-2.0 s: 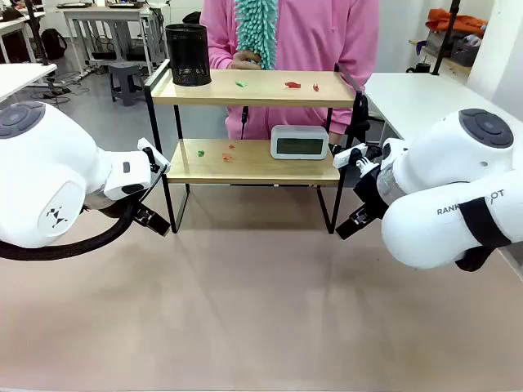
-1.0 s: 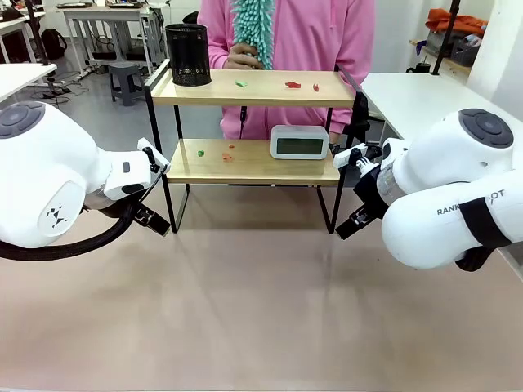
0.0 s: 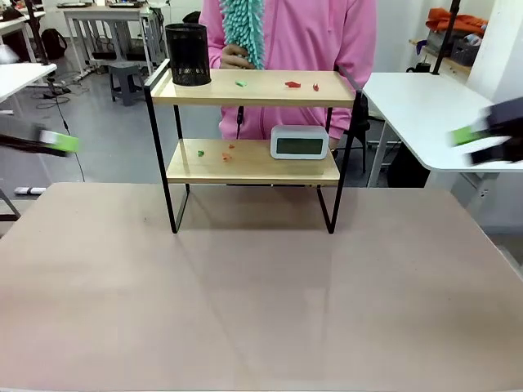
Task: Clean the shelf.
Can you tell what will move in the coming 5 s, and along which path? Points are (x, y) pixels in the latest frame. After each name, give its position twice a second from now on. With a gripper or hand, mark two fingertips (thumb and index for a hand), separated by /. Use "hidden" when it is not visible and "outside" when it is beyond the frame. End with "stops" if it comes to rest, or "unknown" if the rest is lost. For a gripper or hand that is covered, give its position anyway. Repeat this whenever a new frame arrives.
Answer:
turquoise microfiber duster: (244, 24) (206, 26) (110, 41) (105, 87) (97, 95) (97, 92) (97, 90) (98, 89) (99, 88) stops
hand on the left: (241, 47)/(248, 54) (214, 46)/(220, 54) (167, 47)/(162, 62) (150, 59)/(150, 78) (145, 63)/(147, 83) (146, 62)/(147, 82) (147, 60)/(147, 82) (148, 60)/(147, 82) (150, 59)/(148, 81) (150, 61)/(147, 83) (150, 73)/(139, 93)
robot's left gripper: (59, 147)/(56, 153) outside outside outside outside outside/(14, 88) (8, 49)/(28, 98) (57, 70)/(71, 116) (75, 78)/(86, 124) (80, 83)/(88, 117) (85, 94)/(88, 103)
robot's right gripper: (488, 161)/(476, 135) outside outside stops

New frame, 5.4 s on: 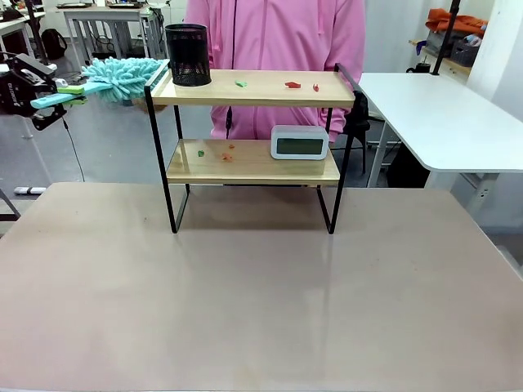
turquoise microfiber duster: (100, 83) (75, 75) (45, 163) (48, 181) (49, 188) (49, 188) (49, 189) (46, 198) (60, 252) (102, 229) (107, 221)
white digital clock: (299, 142) (299, 142) (299, 142) (299, 142) (299, 142) (279, 92) (262, 25) (253, 18) (257, 16) (270, 14) (292, 12)
hand on the right: outside outside outside (303, 122)/(313, 118) (299, 123)/(307, 126) (283, 85)/(279, 94) (273, 26)/(250, 24) (265, 17)/(238, 16) (269, 16)/(242, 15) (281, 12)/(254, 12) (305, 8)/(276, 7)
robot's left gripper: (85, 93)/(87, 100) (41, 90)/(44, 97) outside outside outside outside outside outside outside outside outside

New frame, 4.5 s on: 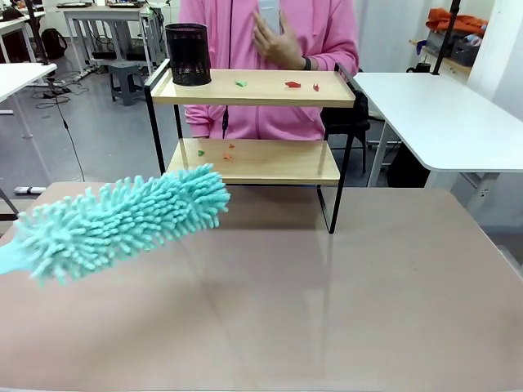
turquoise microfiber duster: (102, 229) (107, 221) (114, 189) (103, 179) (94, 179) (120, 174) (145, 174) (157, 176) (165, 174) (169, 166) (171, 162)
white digital clock: (270, 14) (292, 12) (301, 11) stops
hand on the right: (281, 12)/(254, 12) (305, 8)/(276, 7) (314, 6)/(285, 7) (314, 6)/(285, 7) (314, 7)/(285, 8) (316, 7)/(287, 9) (317, 7)/(287, 9) (316, 7)/(286, 9) stops
robot's left gripper: outside outside (40, 244)/(41, 245) (53, 231)/(52, 232) (43, 226)/(40, 227) (90, 221)/(86, 222) (128, 216)/(123, 217) (144, 220)/(139, 220) (148, 221)/(143, 222) (155, 200)/(151, 201) (157, 200)/(152, 201)

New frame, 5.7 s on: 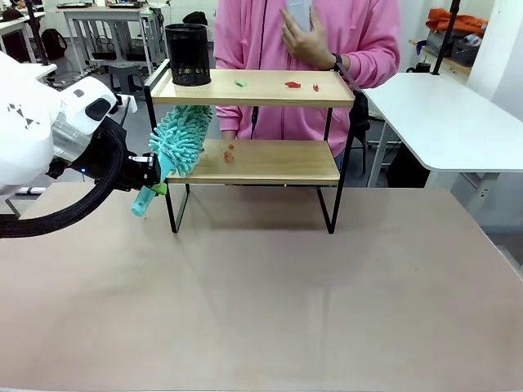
turquoise microfiber duster: (173, 155) (173, 159) (183, 166) (194, 186) (197, 227) (183, 241) (146, 221) (81, 171) (22, 129) (25, 137) (23, 131)
white digital clock: (299, 13) (299, 13) (298, 13) (297, 13) (296, 14) (295, 14) (295, 14) (295, 15) (295, 15) (297, 18) (286, 51)
orange paper scrap: (229, 156) (229, 156) (232, 158) (248, 184) (275, 244) hidden (284, 256) stops
small orange paper scrap: (231, 146) (231, 146) (235, 147) (256, 175) (293, 239) hidden (305, 255) stops
hand on the right: (311, 7)/(281, 9) (311, 7)/(282, 9) (311, 7)/(281, 9) (310, 7)/(280, 9) (309, 7)/(279, 10) (308, 8)/(278, 11) (308, 9)/(278, 12) (308, 10)/(278, 13) (308, 10)/(279, 13) (310, 14)/(282, 17) (297, 48)/(274, 56)
robot's left gripper: (166, 191)/(161, 192) (163, 197)/(158, 198) (174, 203)/(169, 204) (175, 217)/(170, 217) (150, 253)/(148, 253) (104, 269)/(104, 268) (46, 261)/(51, 261) outside outside outside outside

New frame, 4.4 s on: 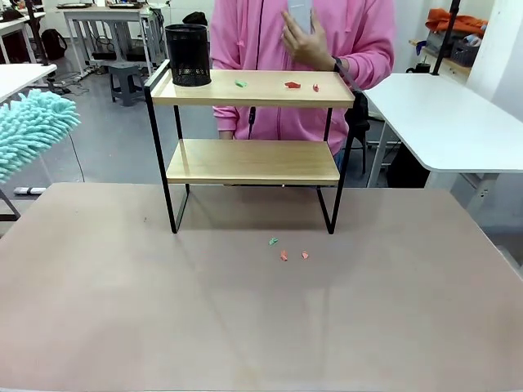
turquoise microfiber duster: (26, 139) (23, 131) (23, 131) (23, 131) (23, 131) (25, 122) (36, 80) (70, 62) (52, 52) (74, 41) (134, 30)
white digital clock: (299, 15) (290, 30) (276, 118) (282, 138) stops
black mesh pen holder: (189, 55) (189, 55) (189, 55) (189, 55) (195, 48) (224, 20) (235, 15) (239, 11) (246, 13) (260, 13) (275, 12)
hand on the left: outside outside outside outside (225, 42)/(162, 6) (243, 21)/(205, 7) (248, 14)/(223, 4) (250, 8)/(231, 1) (257, 11)/(239, 3) (270, 10)/(253, 2) (285, 10)/(271, 1)
hand on the right: (312, 10)/(284, 11) (302, 30)/(275, 37) (284, 105)/(275, 114) (299, 120)/(293, 126) (319, 131)/(313, 139) outside outside outside outside outside outside
robot's left gripper: outside outside outside outside outside outside outside outside outside (13, 56)/(11, 64) (121, 62)/(115, 66)

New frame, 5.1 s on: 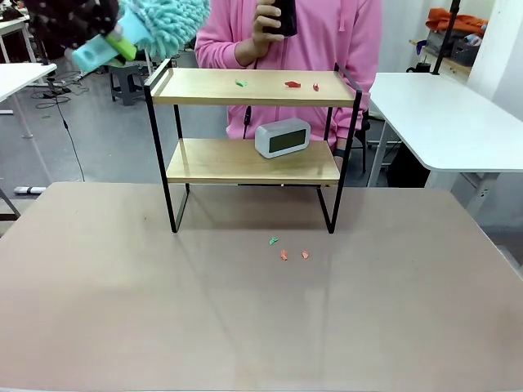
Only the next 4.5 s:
turquoise microfiber duster: (145, 28) (172, 47) (190, 66) (203, 72) (222, 77) (235, 79) (201, 83) (153, 117) (115, 70) (92, 42)
black mesh pen holder: (279, 12) (282, 12) (283, 13) (283, 14) (286, 16) stops
light green paper scrap: (240, 83) (240, 83) (240, 83) (256, 88) (281, 95) (295, 102) (309, 234) stops
red paper scrap: (293, 85) (293, 85) (293, 85) (293, 85) (297, 86) (311, 87) hidden (307, 254) stops
small red paper scrap: (315, 87) (315, 87) (315, 87) (315, 87) (315, 87) (318, 88) hidden (314, 237) stops
hand on the left: (288, 10)/(275, 1) (292, 10)/(278, 1) (293, 11)/(280, 2) (293, 12)/(280, 3) (295, 13)/(283, 4) (298, 14)/(287, 5) (298, 15)/(287, 7) stops
robot's left gripper: (133, 57)/(127, 61) (162, 83)/(155, 84) (177, 105)/(171, 105) (183, 111)/(177, 111) (192, 109)/(187, 108) (199, 111)/(195, 109) (135, 106)/(133, 104) (52, 111)/(55, 110) outside outside

